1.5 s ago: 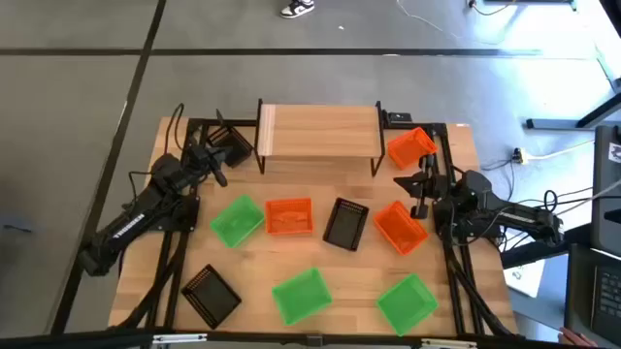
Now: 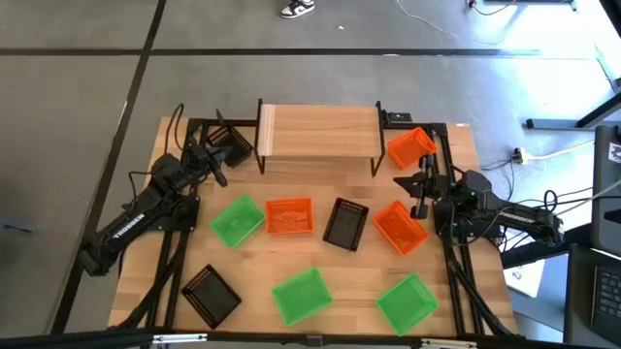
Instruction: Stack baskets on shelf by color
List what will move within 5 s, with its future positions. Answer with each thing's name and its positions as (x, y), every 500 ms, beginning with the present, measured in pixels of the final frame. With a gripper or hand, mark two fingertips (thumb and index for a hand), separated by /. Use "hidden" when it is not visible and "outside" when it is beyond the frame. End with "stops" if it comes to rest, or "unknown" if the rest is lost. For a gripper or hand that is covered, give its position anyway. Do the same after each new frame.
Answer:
robot's right gripper: (393, 179)/(393, 179) (393, 181)/(393, 181) (402, 168)/(402, 168) (405, 149)/(405, 149) (416, 170)/(416, 170) (408, 171)/(409, 170) (401, 166)/(406, 162) (399, 174)/(403, 170) (394, 200)/(393, 195) (393, 207)/(390, 201) (390, 210)/(387, 205)

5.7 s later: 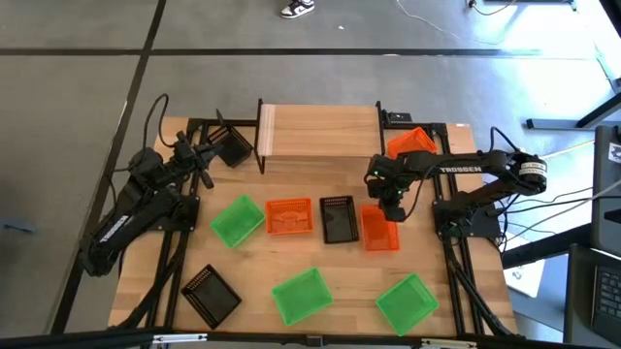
orange plastic basket: (379, 227) (376, 218) (362, 174) (356, 126) (362, 128) stops
hand on the right: outside outside outside outside (426, 327)/(435, 318) (417, 319)/(422, 309) (414, 319)/(418, 308) outside outside outside outside
robot's left gripper: (223, 146)/(223, 146) (223, 145)/(223, 145) (233, 149)/(233, 149) (237, 154)/(237, 154) (238, 157)/(238, 157) (238, 157)/(238, 157) (238, 157)/(238, 157) (238, 156)/(238, 156) (232, 141)/(234, 143) (217, 164)/(221, 165) (224, 189)/(226, 190)
robot's right gripper: (380, 209)/(380, 209) (379, 197)/(379, 197) (373, 147)/(373, 147) (364, 104)/(364, 104) (366, 110)/(366, 110) (364, 108)/(364, 104) (363, 105)/(363, 98) (367, 106)/(367, 97) (381, 113)/(381, 103) (390, 117)/(390, 108) (393, 124)/(392, 114)

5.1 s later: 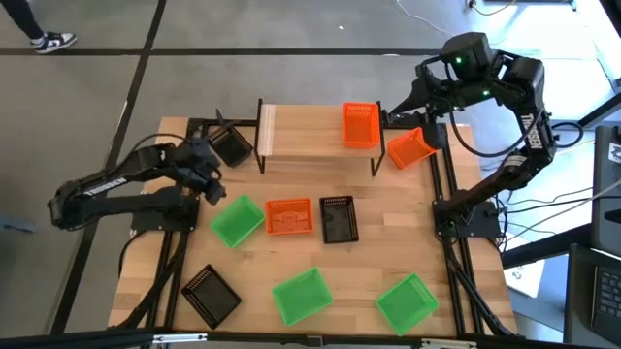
green plastic basket: (237, 220) (237, 220) (237, 220) (237, 220) (237, 220) (236, 222) (250, 199) (278, 153) (301, 136) (319, 123) (318, 124)
robot's left gripper: (225, 194)/(228, 196) (232, 203)/(233, 206) (232, 201)/(235, 205) (234, 202)/(237, 206) (235, 204)/(237, 207) (237, 208)/(237, 208) (250, 195)/(250, 195) (275, 134)/(275, 134) (301, 107)/(301, 107) (311, 115)/(311, 115) (311, 114)/(311, 114)

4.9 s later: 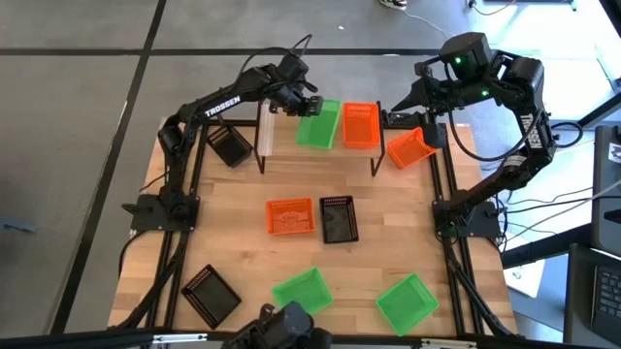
robot's left gripper: (311, 114)/(311, 114) (311, 113)/(311, 113) (308, 115)/(308, 115) (307, 115)/(311, 115) (306, 111)/(308, 113) (314, 163)/(314, 166) (319, 157)/(319, 157) (329, 144)/(329, 144) (319, 139)/(319, 139) (250, 115)/(250, 115) (230, 136)/(230, 136)
robot's right gripper: (393, 122)/(392, 112) (393, 122)/(392, 112) (393, 122)/(392, 112) (393, 122)/(392, 112) (393, 122)/(392, 112) (393, 122)/(392, 112) (393, 122)/(392, 113) (393, 122)/(392, 113) (393, 123)/(391, 113) (392, 129)/(389, 119) (392, 136)/(388, 126)

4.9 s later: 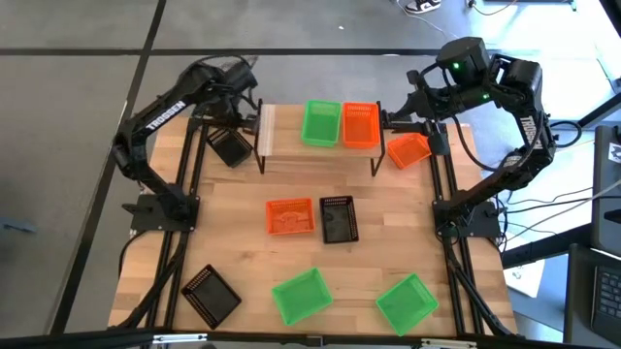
hand on the left: outside outside outside (184, 337)/(170, 332) (190, 330)/(174, 324) (191, 327)/(176, 320) (192, 327)/(177, 320) (192, 328)/(178, 321) (191, 328)/(178, 321) (191, 328)/(178, 321) (184, 330)/(171, 323)
robot's left gripper: (235, 132)/(235, 132) (227, 135)/(227, 135) (221, 120)/(222, 120) (220, 124)/(225, 124) (222, 128)/(226, 129) (222, 123)/(226, 125) (222, 126)/(226, 128) (223, 127)/(226, 128) (223, 130)/(227, 132) (223, 132)/(226, 134) (221, 133)/(221, 133)

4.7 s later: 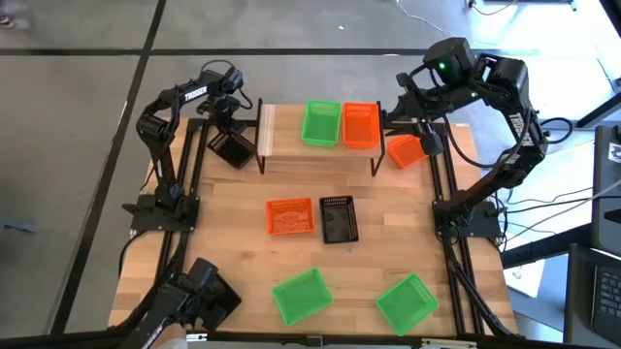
black plastic basket: (232, 147) (230, 143) (213, 112) (216, 96) (242, 100) (274, 127) stops
hand on the left: (191, 328)/(178, 321) (179, 332)/(166, 325) outside (133, 328)/(126, 315) (153, 337)/(142, 331) (213, 343)/(207, 336) (223, 338)/(215, 331) (232, 333)/(223, 325) (240, 329)/(230, 321) outside outside
robot's left gripper: (224, 132)/(225, 133) (220, 125)/(220, 125) (207, 88)/(207, 88) (206, 57)/(206, 57) (241, 75)/(241, 75) (275, 99)/(275, 99) (277, 102)/(277, 102) (280, 95)/(280, 99) (284, 98)/(285, 103) (283, 116)/(284, 121) (272, 128)/(273, 133)
robot's right gripper: (385, 136)/(381, 126) (385, 136)/(381, 126) (385, 133)/(382, 123) (385, 133)/(382, 123) (385, 133)/(382, 123) (385, 137)/(381, 127) (385, 137)/(381, 127) (385, 137)/(381, 127) (391, 136)/(387, 126) (401, 136)/(398, 126) (416, 162)/(417, 155)

